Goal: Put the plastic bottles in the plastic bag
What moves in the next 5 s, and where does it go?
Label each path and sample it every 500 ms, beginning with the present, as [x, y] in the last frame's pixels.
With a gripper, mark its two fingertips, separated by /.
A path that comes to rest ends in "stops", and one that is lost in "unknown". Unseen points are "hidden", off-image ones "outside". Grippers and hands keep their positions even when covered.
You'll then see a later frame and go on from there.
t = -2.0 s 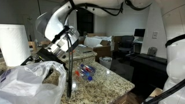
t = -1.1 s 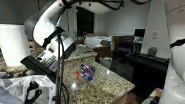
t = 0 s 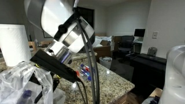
white translucent plastic bag: [27, 88] [35, 84] [39, 85] [39, 86] [38, 86] [39, 87] [40, 86] [40, 86] [39, 84] [41, 84] [43, 85]
gripper: [33, 102]/[4, 94] [56, 83]/[37, 75] [61, 80]/[47, 73] [58, 81]/[43, 76] [50, 81]/[36, 78] [42, 88]/[30, 86] [40, 89]/[35, 89] [39, 86]/[39, 86] [40, 73]/[40, 73] [44, 62]/[44, 62] [55, 62]/[55, 62]

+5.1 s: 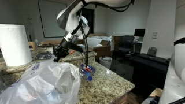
gripper: [56, 62]/[55, 61] [57, 62]/[53, 61] [60, 64]/[52, 63] [72, 60]/[61, 57] [82, 67]/[69, 67] [84, 64]/[70, 65] [84, 63]/[70, 64] [102, 63]/[90, 65] [105, 70]/[93, 74] [101, 68]/[90, 73] [100, 67]/[91, 74]

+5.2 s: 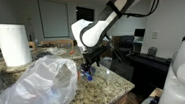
clear bottle with blue cap: [83, 75] [83, 75] [83, 75] [83, 75] [81, 74] [79, 73] [77, 72] stops
gripper: [98, 67]/[90, 74] [93, 73]/[84, 79] [97, 76]/[88, 82] [91, 77]/[85, 80] [89, 79]/[85, 80] [87, 66]/[83, 68] [85, 62]/[84, 63] [91, 74]/[86, 77] [88, 71]/[80, 76] [86, 75]/[82, 78] [86, 77]/[83, 78]

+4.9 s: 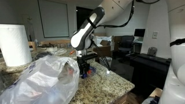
clear bottle with blue cap: [77, 73] [79, 69] [92, 61] [97, 54] [90, 55] [80, 63] [70, 70] [63, 76] [59, 81] [58, 82] [58, 82]
gripper: [86, 77]/[83, 78] [89, 73]/[86, 74] [102, 66]/[99, 67] [114, 54]/[113, 57] [102, 59]/[102, 62] [90, 61]/[90, 63] [80, 66]/[81, 69] [68, 74]/[68, 76] [62, 62]/[62, 68] [80, 49]/[77, 55] [89, 58]/[83, 63]

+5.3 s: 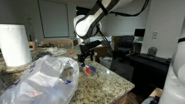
clear bottle with blue cap: [89, 70] [89, 70] [89, 70] [89, 70] [89, 70] [89, 70] [89, 70] [89, 69] [86, 62] [84, 55] [71, 51]
gripper: [92, 61]/[84, 66] [92, 61]/[83, 64] [88, 59]/[79, 60] [83, 62]/[74, 62] [87, 59]/[80, 60] [87, 62]/[79, 63] [86, 66]/[78, 67] [84, 67]/[80, 68] [85, 64]/[82, 65] [84, 52]/[81, 51] [69, 43]/[65, 41]

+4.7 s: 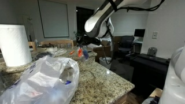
white translucent plastic bag: [42, 82] [42, 82] [42, 82] [42, 83] [42, 85] [38, 86] [41, 87] [40, 87] [39, 86] stops
clear bottle with blue cap: [58, 82] [58, 82] [58, 82] [58, 83] [57, 84] [53, 87] [58, 88] [57, 87] stops
clear bottle with blue cap: [83, 53] [68, 51] [60, 56] [53, 68] [48, 79] [50, 80] [64, 72] [58, 74] [56, 76] [56, 81] [56, 85]
gripper: [81, 47]/[77, 46] [67, 43]/[63, 41] [59, 46]/[54, 44] [56, 60]/[51, 59] [45, 72]/[39, 72] [52, 72]/[47, 71] [62, 65]/[58, 64] [55, 64]/[50, 63] [53, 64]/[48, 63] [42, 59]/[35, 58] [44, 57]/[29, 56]

